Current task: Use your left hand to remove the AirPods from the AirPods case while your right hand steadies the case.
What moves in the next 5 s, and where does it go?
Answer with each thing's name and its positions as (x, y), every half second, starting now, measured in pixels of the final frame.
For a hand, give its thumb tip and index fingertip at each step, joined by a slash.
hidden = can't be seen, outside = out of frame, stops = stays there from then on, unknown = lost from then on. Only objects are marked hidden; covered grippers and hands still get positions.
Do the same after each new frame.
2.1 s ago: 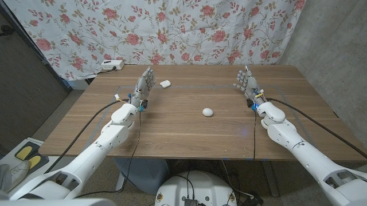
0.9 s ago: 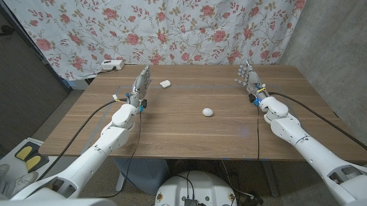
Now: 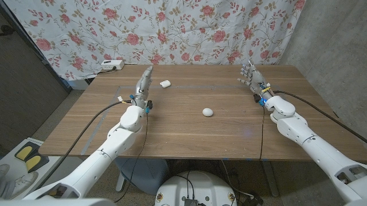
left robot hand: (152, 66)/(149, 69) (154, 66)/(148, 68) (156, 66)/(147, 68) (158, 66)/(148, 65) (161, 66)/(149, 63) (163, 67)/(151, 61) (166, 70)/(152, 59) (167, 72)/(154, 57) (167, 73)/(156, 57) (167, 75)/(158, 56) (168, 76)/(161, 56)

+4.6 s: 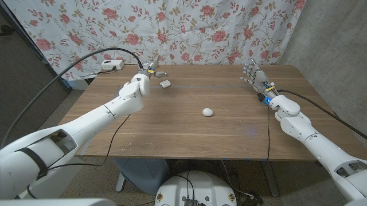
left robot hand: (167, 75)/(159, 56) (168, 76)/(162, 56) (169, 77)/(164, 56) (170, 78)/(167, 58) (169, 80)/(167, 60) (169, 82)/(166, 62) (168, 83)/(165, 64) stops

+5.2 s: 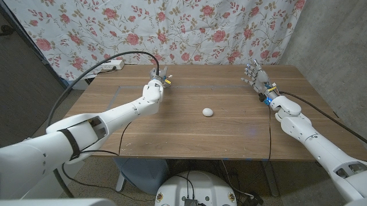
left robot hand: (167, 85)/(166, 67) (167, 86)/(167, 68) (168, 86)/(167, 69) (168, 86)/(167, 70) (168, 87)/(167, 71) (169, 87)/(168, 71) (169, 87)/(168, 72) stops

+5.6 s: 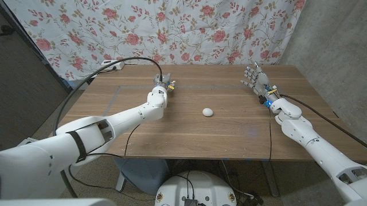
white AirPods case: hidden hidden hidden hidden hidden (173, 81) (175, 77) (179, 73) (183, 71) (189, 68) (195, 66)
left robot hand: (170, 88)/(170, 74) (171, 88)/(171, 74) (172, 88)/(172, 74) (173, 87)/(175, 74) (175, 86)/(177, 75) (176, 81)/(177, 68) (178, 76)/(178, 63) (181, 73)/(183, 58) (185, 70)/(186, 54) (190, 70)/(191, 52) (196, 69)/(195, 49)
right robot hand: (256, 63)/(248, 68) (256, 63)/(248, 68) (256, 63)/(248, 68) (257, 63)/(248, 68) (257, 63)/(249, 69) (257, 64)/(248, 68) (256, 64)/(248, 68) (258, 62)/(249, 67) (260, 61)/(253, 65) (260, 60)/(256, 63) (259, 60)/(258, 62)

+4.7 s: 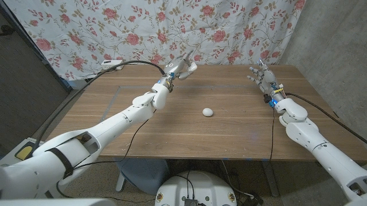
white AirPods case: (192, 68) (196, 66) (199, 65) (204, 65) (209, 65) (213, 66) (217, 67) (220, 67) (223, 66) (225, 65) (228, 65)
left robot hand: (193, 69)/(193, 51) (197, 68)/(196, 48) (200, 68)/(199, 47) (204, 68)/(200, 46) (209, 68)/(203, 46) (214, 69)/(207, 47) (218, 70)/(212, 47) (221, 71)/(215, 48) (224, 70)/(218, 47) (225, 69)/(220, 46) (228, 69)/(223, 46)
right robot hand: (260, 60)/(257, 62) (258, 60)/(257, 62) (256, 60)/(256, 62) (253, 60)/(256, 59) (249, 61)/(258, 55) (247, 61)/(258, 52) (245, 62)/(258, 51) (243, 63)/(257, 51) (241, 63)/(255, 52) (239, 63)/(252, 53) (236, 64)/(250, 53)

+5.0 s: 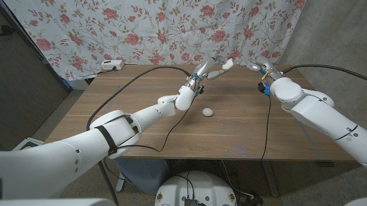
white AirPods case: (228, 65) (231, 66) (233, 67) (234, 68) (235, 68) stops
left robot hand: (228, 69)/(223, 46) (231, 70)/(226, 46) (233, 71)/(228, 47) (234, 72)/(229, 49) (235, 73)/(231, 50) (236, 74)/(232, 51) stops
right robot hand: (236, 64)/(250, 53) (234, 64)/(248, 53) (232, 64)/(246, 53) (231, 64)/(244, 54) (231, 65)/(242, 56) (233, 67)/(239, 59) (235, 68)/(239, 60) stops

